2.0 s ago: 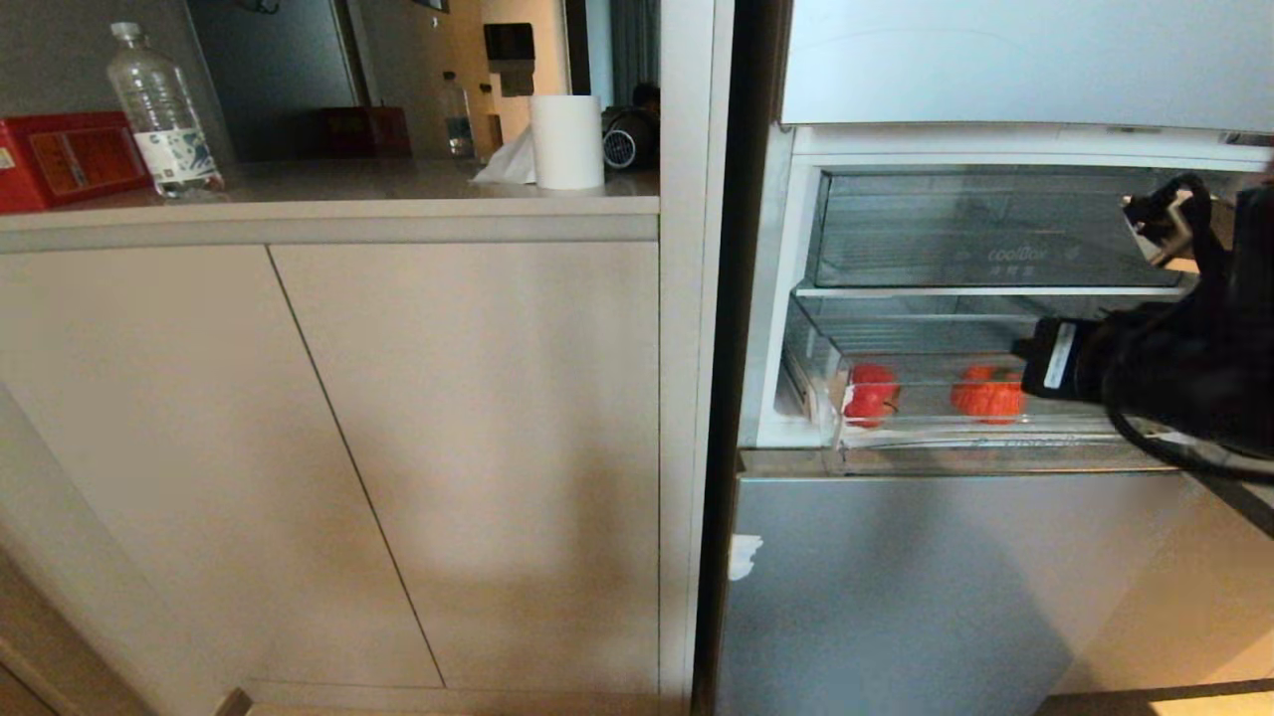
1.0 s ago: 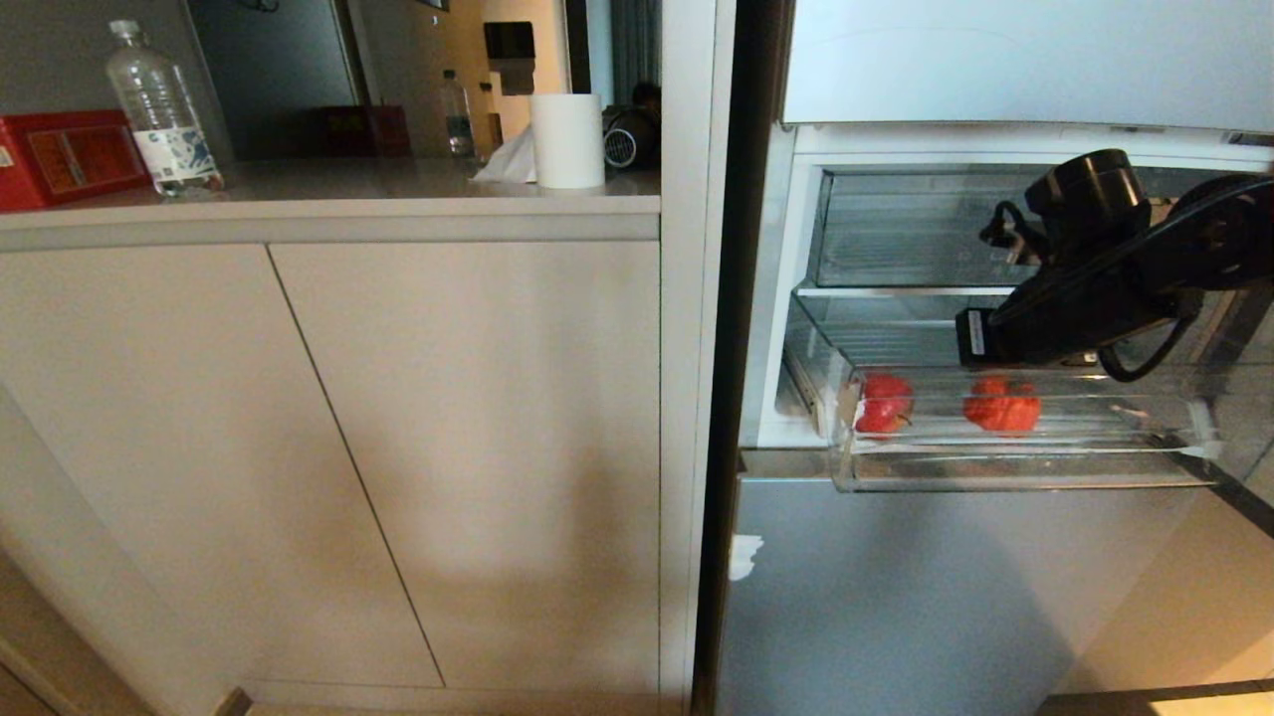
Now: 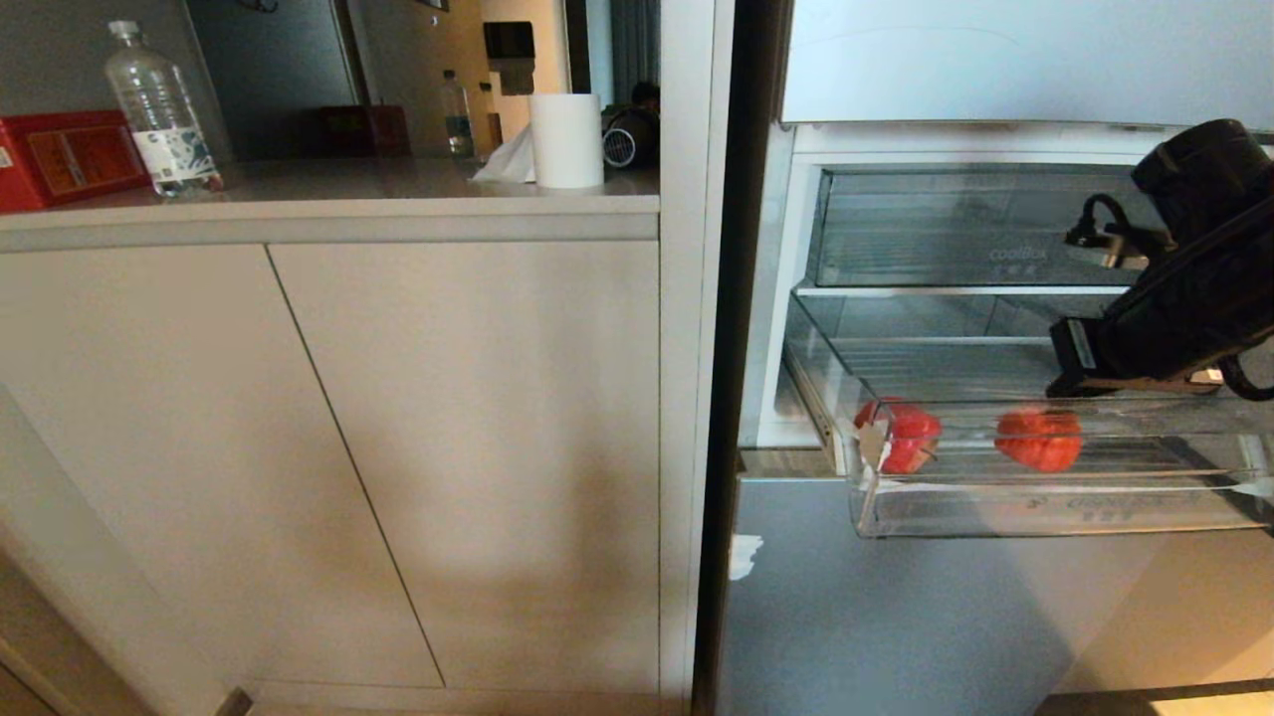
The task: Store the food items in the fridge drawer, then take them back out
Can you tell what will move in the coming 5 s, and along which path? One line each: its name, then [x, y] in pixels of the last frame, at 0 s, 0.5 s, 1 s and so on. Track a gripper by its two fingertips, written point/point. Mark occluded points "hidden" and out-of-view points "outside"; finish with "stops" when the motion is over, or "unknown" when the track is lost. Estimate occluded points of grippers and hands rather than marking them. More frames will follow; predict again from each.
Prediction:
small orange pumpkin: [1039, 438] [1055, 451] [1065, 459] [1065, 459] [1065, 459] [1067, 459] [1072, 452] [1093, 408] [1121, 382] [1228, 310] hidden
red apple: [898, 438] [908, 450] stops
robot's right gripper: [1032, 387]/[1034, 387] [1058, 390]/[1060, 390] [1019, 368]/[1060, 371] [996, 395]/[1075, 399] [991, 424]/[1085, 427] [987, 441]/[1078, 445] [1005, 438]/[1071, 442] [1028, 394]/[1096, 399] [1058, 359]/[1130, 367] [1188, 278]/outside outside

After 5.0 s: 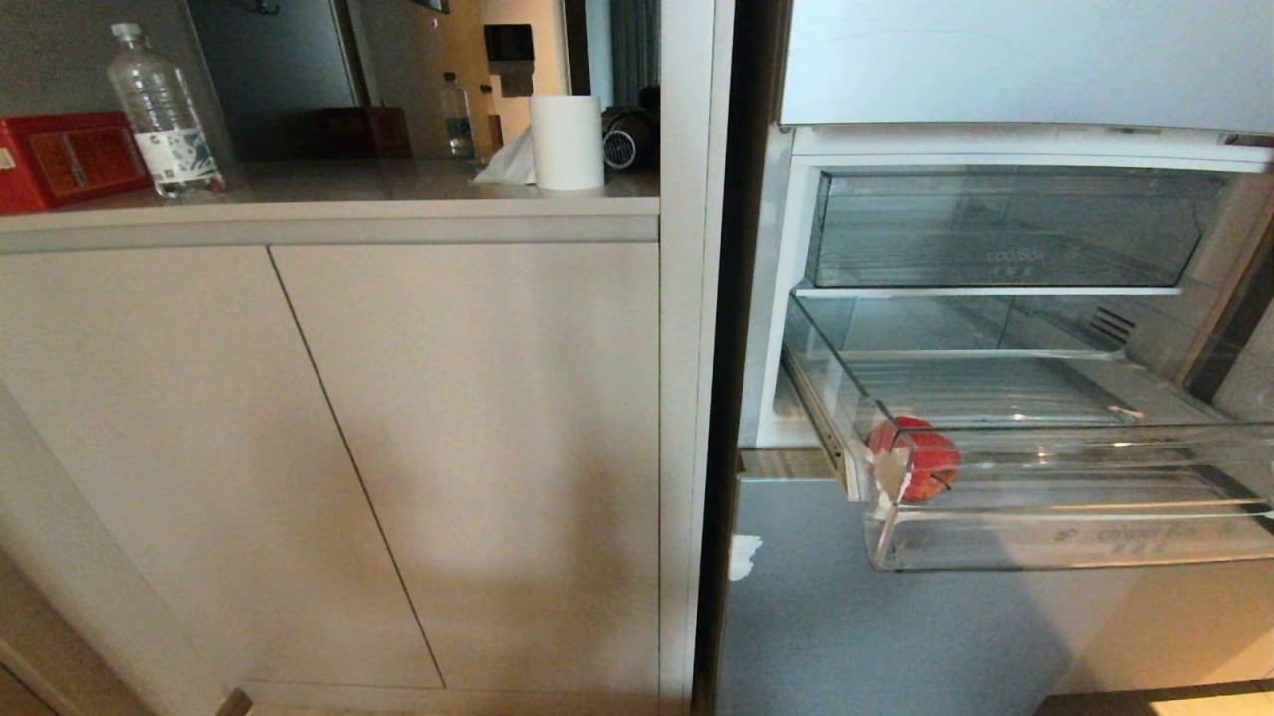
clear plastic fridge drawer: [1057, 434] [1057, 434] [1057, 434] [1053, 444] [1035, 493] [1022, 520] [955, 507] [773, 482] [640, 477] [600, 482] [587, 483]
red apple: [914, 457] [914, 457] [914, 457] [910, 467] [892, 513] [882, 540] [826, 531] [686, 519] [575, 523] [538, 531] [526, 533]

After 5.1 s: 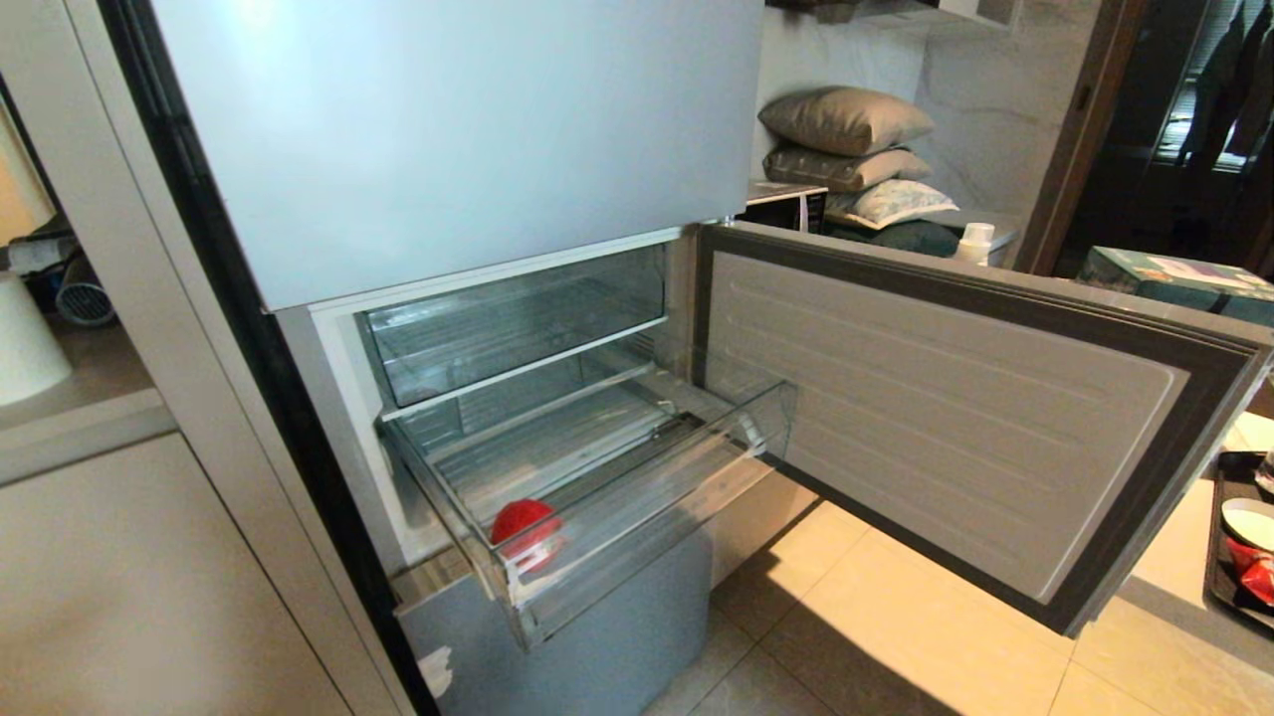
clear plastic fridge drawer: [587, 483] [587, 483] [587, 483] [587, 483] [587, 483] [587, 483] [587, 483] [587, 483] [587, 483] [602, 482] [627, 479]
red apple: [526, 533] [526, 533] [526, 533] [526, 533] [526, 533] [526, 533] [526, 533] [526, 533] [526, 533] [540, 531] [563, 527]
robot's right gripper: outside outside outside outside outside outside outside outside [1271, 608]/[1272, 608] outside outside

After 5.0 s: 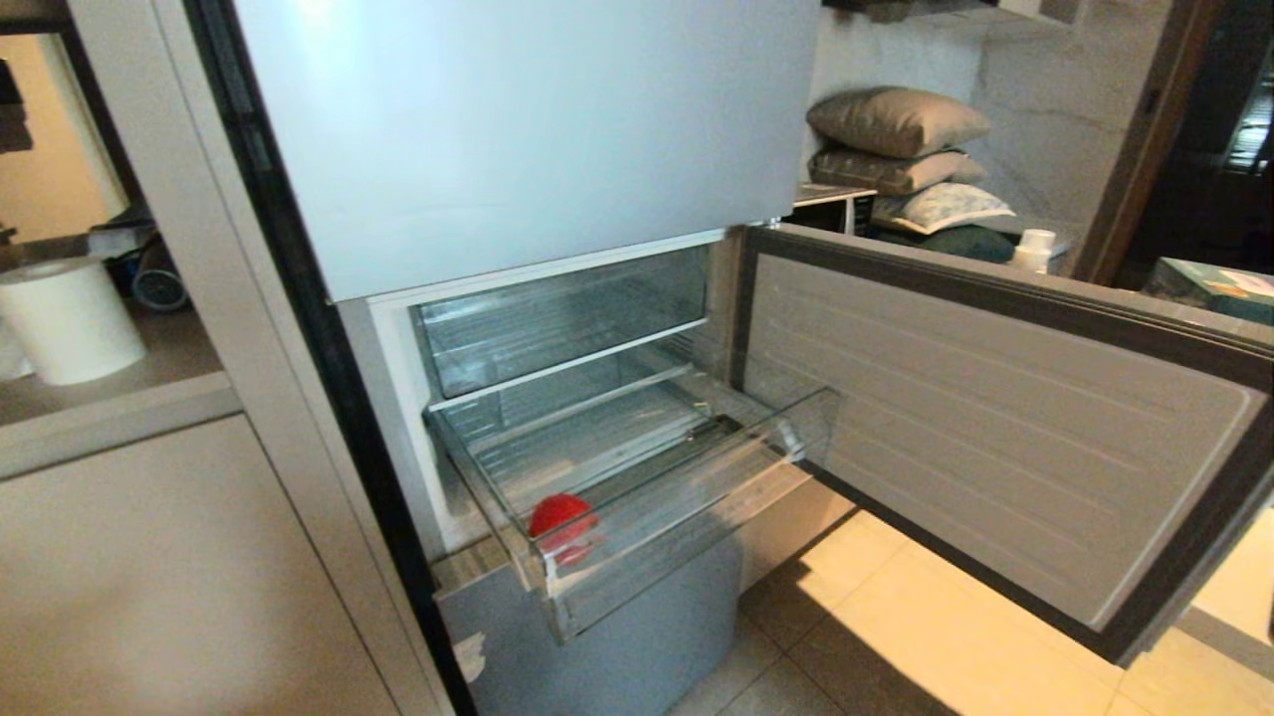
clear plastic fridge drawer: [627, 479] [789, 483] [955, 513] [999, 525] [1004, 533] [1035, 587] stops
red apple: [563, 527] [698, 520] [823, 536] [854, 543] [858, 551] [884, 605] stops
robot's right gripper: outside outside outside outside outside outside outside [1117, 563]/[1119, 563] [960, 586]/[1007, 585] [886, 577]/[955, 579] [844, 576]/[922, 581]

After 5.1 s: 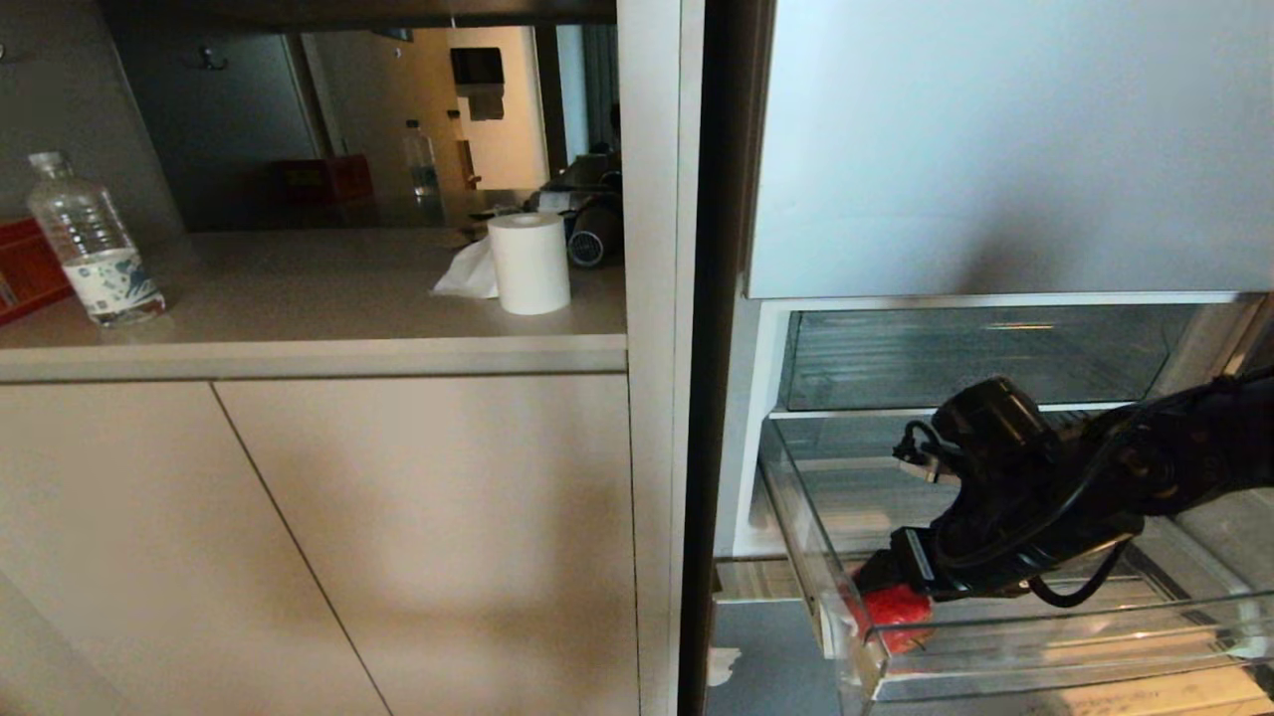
clear plastic fridge drawer: [1035, 587] [1035, 587] [1035, 587] [1035, 587] [1035, 587] [1035, 587] [1035, 587] [1035, 587] [1035, 587] [1035, 587] [994, 577]
red apple: [884, 605] [889, 605] [894, 605] [905, 581] [1043, 565] [1233, 632] hidden hidden hidden hidden hidden
robot's right gripper: [844, 580]/[924, 584] [841, 594]/[924, 598] [850, 601]/[910, 604] [862, 575]/[920, 579] [980, 558]/[1049, 559] [1272, 649]/outside outside outside stops

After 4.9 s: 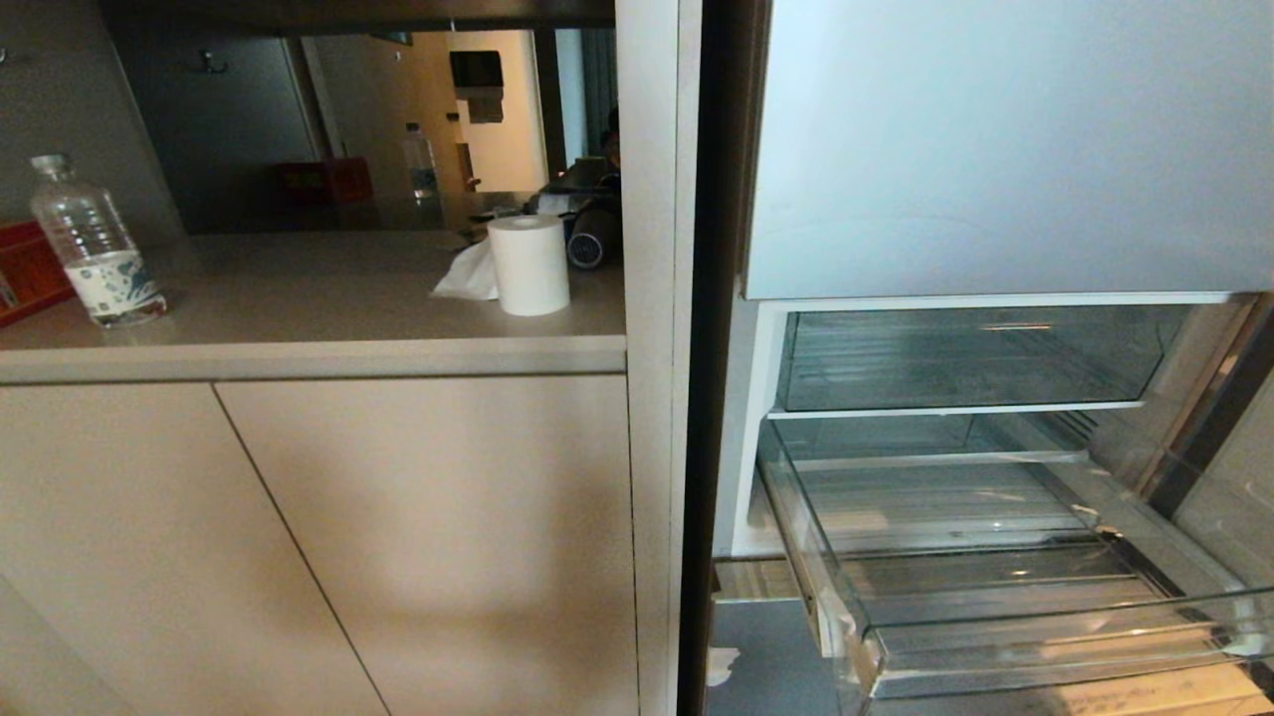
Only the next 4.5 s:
clear plastic fridge drawer: [1035, 587] [880, 550] [733, 523] [649, 521] stops

